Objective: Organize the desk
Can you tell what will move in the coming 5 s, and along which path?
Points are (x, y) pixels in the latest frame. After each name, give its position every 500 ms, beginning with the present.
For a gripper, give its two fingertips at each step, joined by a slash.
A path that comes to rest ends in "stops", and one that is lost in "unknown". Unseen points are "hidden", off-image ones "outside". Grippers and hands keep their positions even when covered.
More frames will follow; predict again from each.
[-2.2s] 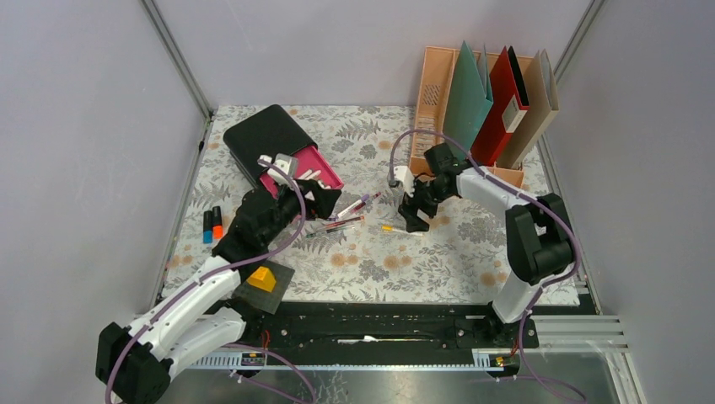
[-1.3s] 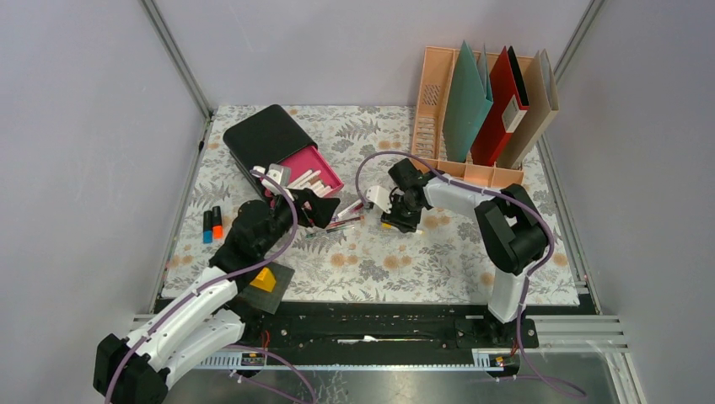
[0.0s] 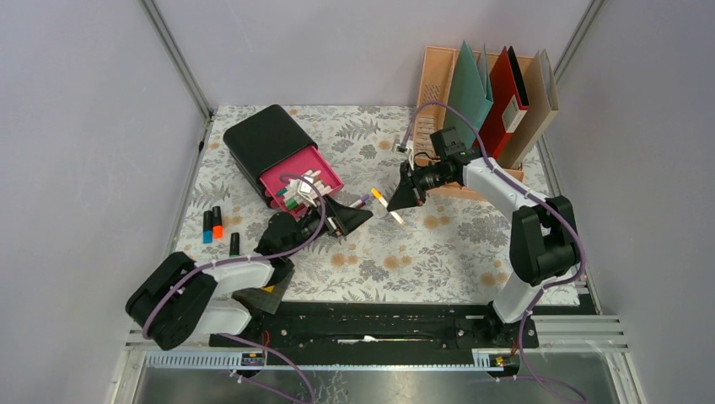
white marker with yellow cap: (387, 206) (384, 205) (385, 206) (382, 205) (364, 201) hidden hidden hidden hidden hidden hidden
robot's left gripper: (362, 212)/(371, 211) (376, 204)/(382, 200) (382, 198)/(385, 196) (385, 197)/(385, 196) (355, 191)/(356, 191) (320, 162)/(321, 162) (306, 156)/(307, 157) (298, 154)/(300, 156) (289, 145)/(317, 160) (308, 171)/(339, 182) (325, 193)/(352, 204)

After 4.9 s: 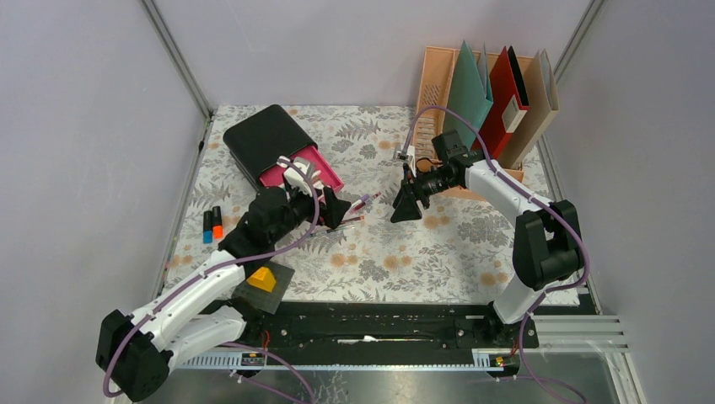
white marker with purple cap: (353, 206) (353, 206) (353, 206) (353, 206) (353, 206) (354, 206) (354, 206) (356, 206) (359, 205) (365, 203) (374, 207)
robot's left gripper: (323, 191)/(350, 202) (342, 206)/(366, 215) (355, 197)/(371, 205) (357, 191)/(365, 196) (356, 192)/(362, 196) (355, 196)/(360, 200) (355, 198)/(358, 200) (361, 199)/(362, 200) (363, 201)/(365, 202) (369, 190)/(371, 190) (373, 191)/(375, 191)

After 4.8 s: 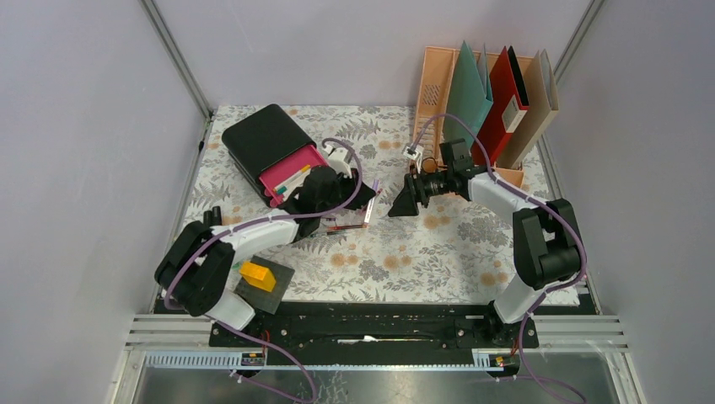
white marker with purple cap: (371, 202) (382, 216) (393, 222) (393, 222) (394, 221) (398, 217) (395, 211) (394, 204) (391, 196) stops
robot's left gripper: (373, 191)/(374, 192) (374, 192)/(374, 192) (368, 186)/(368, 186) (320, 180)/(347, 181) (310, 186)/(337, 186) (318, 189)/(343, 190) (344, 204)/(359, 203) (368, 214)/(378, 213) (389, 213)/(396, 210) (395, 209)/(399, 206) (400, 201)/(402, 200)
robot's right gripper: (388, 214)/(393, 204) (380, 201)/(382, 199) (379, 202)/(384, 197) (383, 217)/(395, 206) (388, 220)/(395, 213) (393, 213)/(395, 212) (389, 213)/(390, 212) (390, 197)/(391, 197) (386, 189)/(386, 189) stops

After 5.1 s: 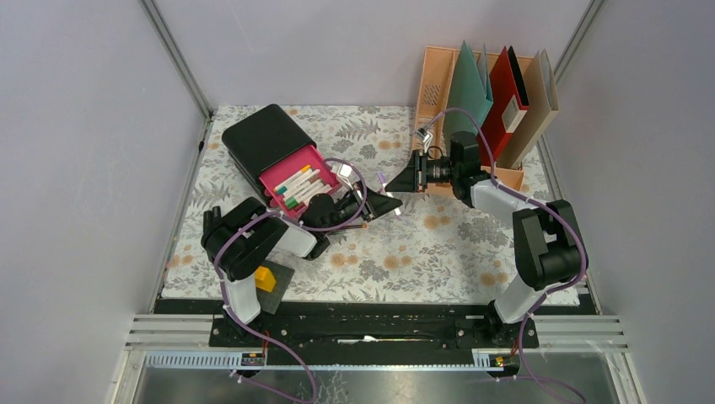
white marker with purple cap: (390, 194) (379, 193) hidden hidden hidden hidden hidden hidden hidden (295, 172) (295, 172)
robot's left gripper: (401, 201)/(402, 200) (382, 199)/(383, 199) (343, 179)/(345, 180) (300, 164)/(302, 166) (284, 163)/(286, 165) (281, 164)/(285, 169) (280, 165)/(293, 177) (269, 151)/(301, 166) (209, 165)/(245, 160) (219, 193)/(251, 183) (234, 194)/(264, 185)
robot's right gripper: (385, 188)/(385, 188) (385, 195)/(391, 190) (390, 202)/(395, 189) (391, 204)/(396, 191) (391, 205)/(396, 191) (391, 205)/(396, 192) (391, 205)/(396, 192) (391, 205)/(396, 191) (396, 203)/(404, 184) (405, 203)/(412, 179) (423, 218)/(426, 192)

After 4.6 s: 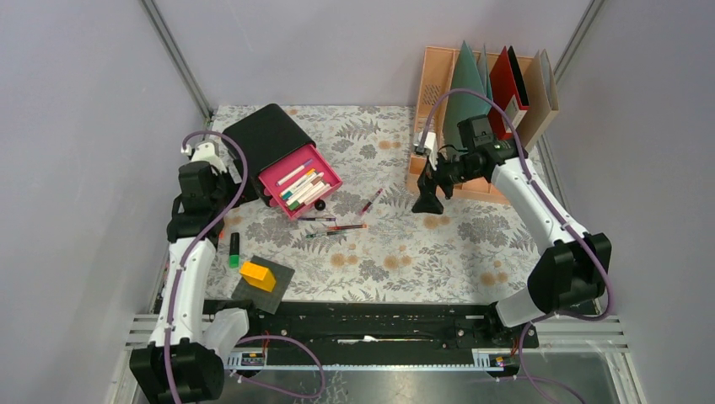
white marker with yellow cap: (297, 182) (297, 182) (297, 182) (297, 182) (297, 182) (297, 182) (297, 182) (297, 182) (297, 182) (295, 180) (286, 168)
pink drawer with black knob: (301, 181) (301, 181) (301, 181) (301, 181) (301, 181) (301, 181) (301, 181) (301, 181) (301, 181) (298, 178) (288, 167)
robot's left gripper: (224, 193)/(255, 183) (235, 196)/(266, 188) (247, 201)/(275, 193) (266, 189)/(289, 182) (271, 191)/(292, 183) (275, 196)/(296, 190) (286, 198)/(307, 200) (331, 215)/(352, 225) (336, 228)/(337, 229) (320, 211)/(327, 216) (304, 180)/(324, 192)
robot's right gripper: (412, 210)/(417, 184) (423, 217)/(425, 191) (420, 225)/(424, 200) (417, 232)/(417, 207) (414, 232)/(414, 207) (413, 231)/(411, 205) (406, 226)/(405, 199) stops

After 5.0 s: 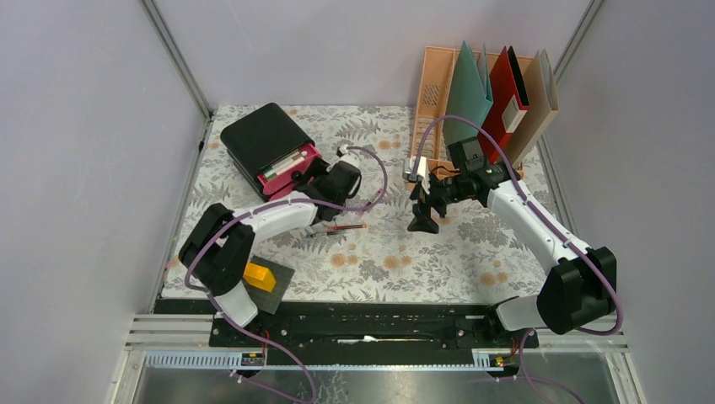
pink drawer with black knob: (287, 172) (287, 172) (287, 172) (287, 172) (287, 172) (291, 174) (296, 178) stops
robot's left gripper: (302, 179)/(322, 189) (297, 169)/(325, 180) (297, 177)/(327, 181) (295, 191)/(308, 189) (288, 182)/(301, 178) (288, 180)/(296, 177) (307, 201)/(320, 197) (316, 195)/(347, 194) (340, 210)/(367, 220) (337, 226)/(361, 240) (338, 227)/(355, 242)

